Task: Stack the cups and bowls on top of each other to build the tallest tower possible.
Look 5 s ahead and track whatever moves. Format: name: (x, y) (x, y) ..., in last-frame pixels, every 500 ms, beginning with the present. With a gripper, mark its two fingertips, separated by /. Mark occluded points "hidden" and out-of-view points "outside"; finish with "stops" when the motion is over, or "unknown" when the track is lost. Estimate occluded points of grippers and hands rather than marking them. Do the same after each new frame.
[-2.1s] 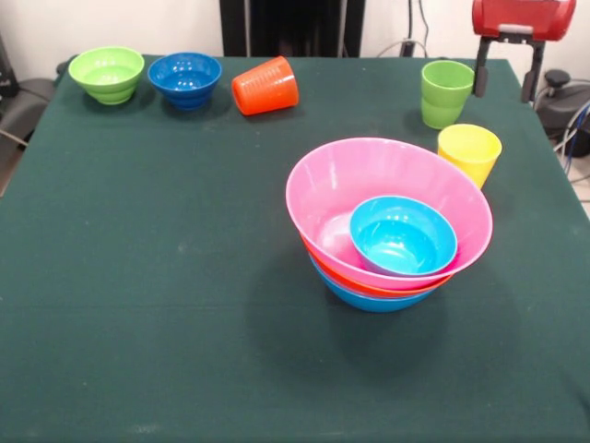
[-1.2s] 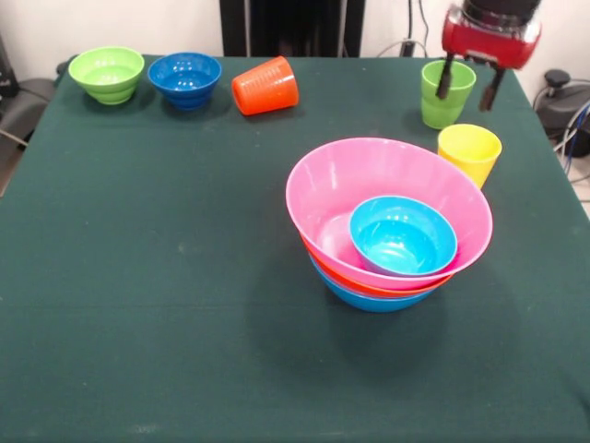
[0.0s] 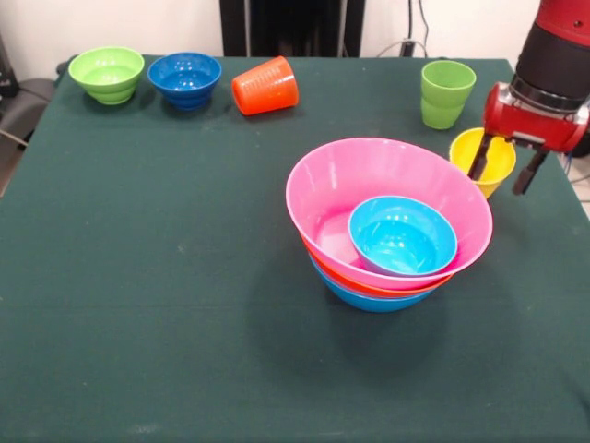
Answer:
yellow cup: (479, 164) (467, 173) (452, 177) (468, 155) (503, 121) (549, 103) (511, 122) (503, 101) (495, 100) (434, 114) (420, 109)
gripper: (516, 193)/(482, 183) (491, 204)/(464, 195) (473, 200)/(473, 200) (472, 198)/(472, 198) (530, 145)/(530, 145) (582, 125)/(582, 125) (551, 146)/(551, 146) (536, 120)/(536, 120) (536, 120)/(536, 120) (458, 139)/(458, 139) (439, 132)/(439, 132)

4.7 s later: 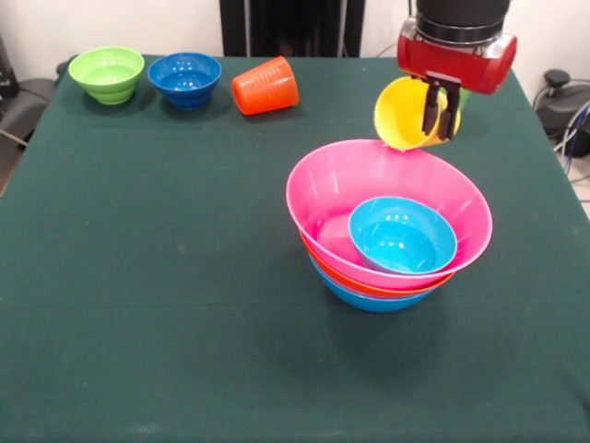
yellow cup: (416, 113) (422, 106) (427, 125) (430, 144) (420, 168) (419, 173) stops
gripper: (441, 138)/(441, 138) (449, 132)/(449, 132) (463, 146)/(463, 146) (462, 169)/(462, 169) (480, 180)/(438, 168) (480, 181)/(438, 169) (480, 181)/(438, 169) (546, 145)/(498, 135) outside outside outside

